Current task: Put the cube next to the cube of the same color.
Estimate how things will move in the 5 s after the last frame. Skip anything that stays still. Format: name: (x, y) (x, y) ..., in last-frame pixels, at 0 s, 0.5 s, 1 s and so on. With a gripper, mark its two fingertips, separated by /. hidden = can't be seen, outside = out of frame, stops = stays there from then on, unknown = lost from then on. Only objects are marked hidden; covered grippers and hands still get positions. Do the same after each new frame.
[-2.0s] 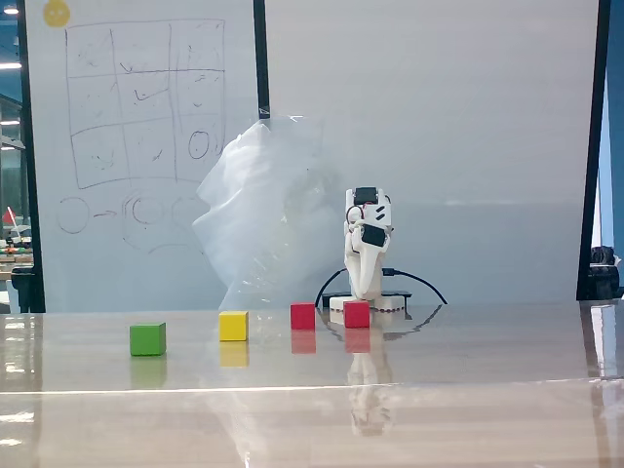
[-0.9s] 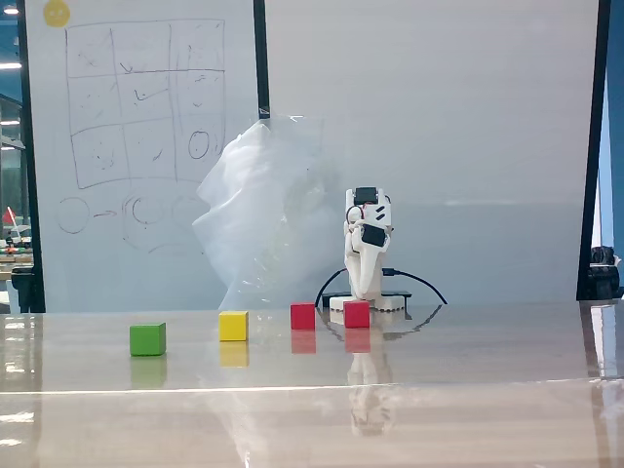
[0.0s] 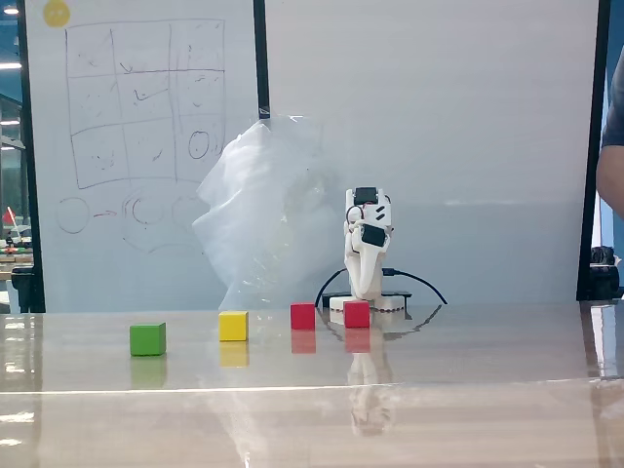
red cube: (357, 314) (357, 314) (357, 314) (357, 314) (357, 314) (357, 314) (357, 314) (356, 314) (354, 287) (333, 256) (298, 264)
white robot gripper: (362, 294)/(360, 296) (362, 292)/(360, 294) (362, 264)/(360, 267) (361, 246)/(360, 249) (363, 272)/(362, 270) (365, 278)/(364, 273) (359, 306)/(360, 300) (351, 325)/(354, 319) (350, 298)/(353, 293) (329, 266)/(333, 263) (292, 274)/(299, 271)

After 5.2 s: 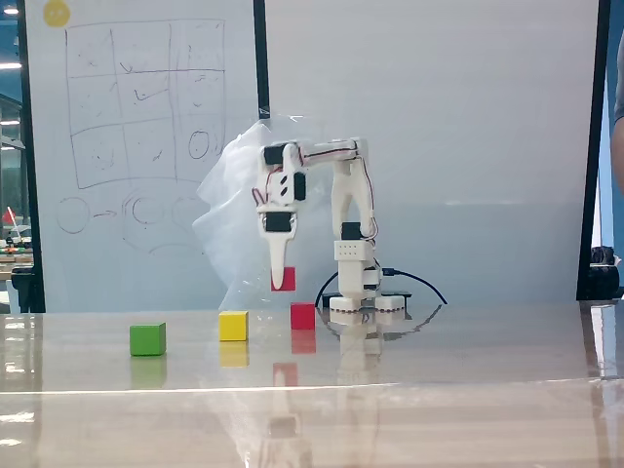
red cube: (283, 279) (269, 297) (268, 314) stops
white robot gripper: (277, 289)/(285, 285) (261, 307)/(270, 303) (259, 325)/(269, 320) (259, 327)/(268, 322) (269, 314)/(277, 308) (306, 248)/(312, 246) (361, 213)/(360, 217) (356, 254)/(356, 256) (359, 282)/(359, 284) (363, 296)/(362, 298) (362, 296)/(361, 298)

